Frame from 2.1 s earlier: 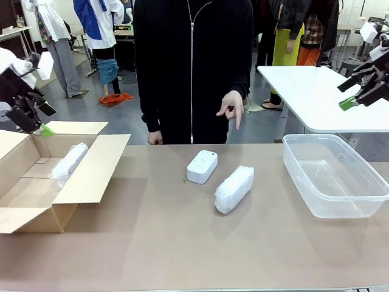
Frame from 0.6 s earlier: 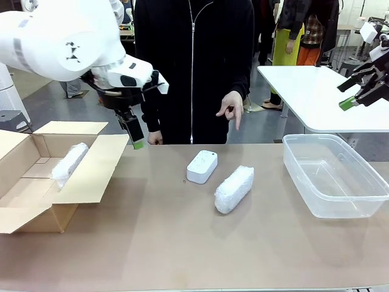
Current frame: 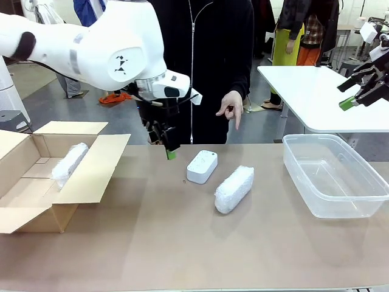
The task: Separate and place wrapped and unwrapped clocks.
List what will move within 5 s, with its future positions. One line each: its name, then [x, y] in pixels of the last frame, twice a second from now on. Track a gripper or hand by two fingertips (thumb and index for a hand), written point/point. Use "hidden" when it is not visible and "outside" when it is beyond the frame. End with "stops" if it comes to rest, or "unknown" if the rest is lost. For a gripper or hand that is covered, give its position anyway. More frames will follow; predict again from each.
robot's left gripper: [172, 157]/[156, 141] [198, 165]/[181, 149] [222, 174]/[204, 157] [234, 172]/[216, 158] [243, 176]/[224, 163] [241, 178]/[222, 167] [245, 184]/[225, 172] [248, 183]/[229, 170] [247, 181]/[228, 166] [247, 183]/[228, 168] [244, 188]/[225, 173]

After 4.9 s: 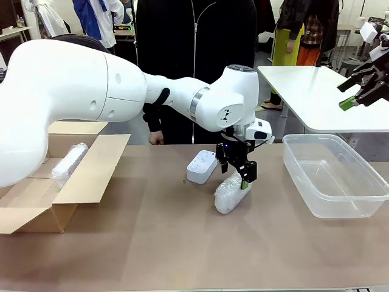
bubble-wrapped clock: [233, 190] [232, 190] [234, 190] [229, 187] [226, 187] [220, 179] [214, 172] [202, 157] [189, 150] stops
robot's left gripper: [244, 187]/[225, 172] [243, 191]/[224, 176] [247, 187]/[229, 172] [240, 184]/[233, 174] [236, 182]/[236, 181] [234, 186]/[231, 179] [225, 176]/[224, 173] [215, 159]/[215, 150] [199, 150]/[200, 149] [196, 156]/[199, 145] [196, 156]/[199, 145]

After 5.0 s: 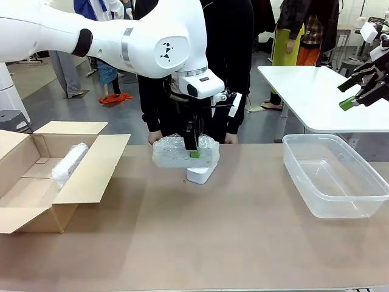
bubble-wrapped clock: [186, 151] [186, 151] [184, 150] [163, 142] [140, 142] [109, 145] [89, 149] [69, 153] [42, 154] [21, 155] [5, 155]
robot's left gripper: [196, 156]/[199, 145] [196, 156]/[199, 145] [193, 154]/[196, 143] [175, 144]/[173, 133] [151, 140]/[146, 131] [123, 140]/[115, 132] [101, 139]/[91, 134] [83, 145]/[72, 140] [59, 147]/[48, 140] [34, 150]/[24, 142] [21, 148]/[8, 142]

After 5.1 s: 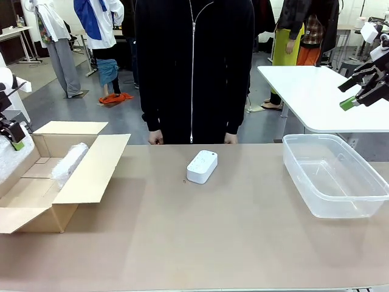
bubble-wrapped clock: [2, 155] [4, 156] [4, 156] [6, 157] [9, 159] [12, 160] [18, 162] [28, 165] [42, 169] stops
robot's left gripper: [20, 148]/[6, 143] [21, 150]/[7, 145] [21, 150]/[7, 145] [22, 150]/[7, 145] [25, 152]/[11, 147] [26, 153]/[12, 150] [33, 154]/[21, 151] [35, 156]/[17, 150] [35, 153]/[14, 147] [27, 147]/[6, 140] [20, 146]/outside

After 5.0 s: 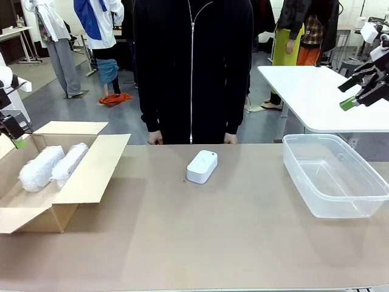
hand on the right: [226, 144]/[230, 145] [226, 144]/[231, 145] [226, 144]/[231, 145] [226, 144]/[231, 145] [226, 144]/[231, 145] [226, 144]/[231, 145] [226, 144]/[231, 145] [226, 144]/[231, 145] [226, 144]/[231, 145] [227, 143]/[232, 143] [201, 114]/[218, 123]
robot's left gripper: [20, 146]/outside [19, 147]/outside [20, 147]/outside [20, 147]/outside [10, 140]/outside [1, 141]/[2, 124] outside/[2, 127] outside/[1, 125] stops

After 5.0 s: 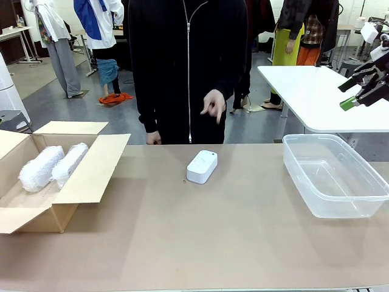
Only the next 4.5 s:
hand on the left: [159, 144]/[154, 145] [149, 145]/[144, 147] [150, 145]/[145, 146] [153, 144]/[148, 145] [157, 144]/[152, 145] [161, 144]/[156, 145] stops
hand on the right: [201, 114]/[218, 123] [194, 115]/[210, 129] [194, 115]/[208, 129] [196, 114]/[209, 129] [198, 113]/[210, 129] [200, 112]/[212, 128] stops
robot's right gripper: [341, 91]/[342, 108] [341, 91]/[342, 108] [341, 91]/[342, 108] [328, 91]/[331, 108] [304, 96]/[313, 114] [278, 102]/[283, 118] [270, 113]/[261, 128] [273, 114]/[252, 131] [243, 122]/[217, 131] [222, 118]/[193, 121]

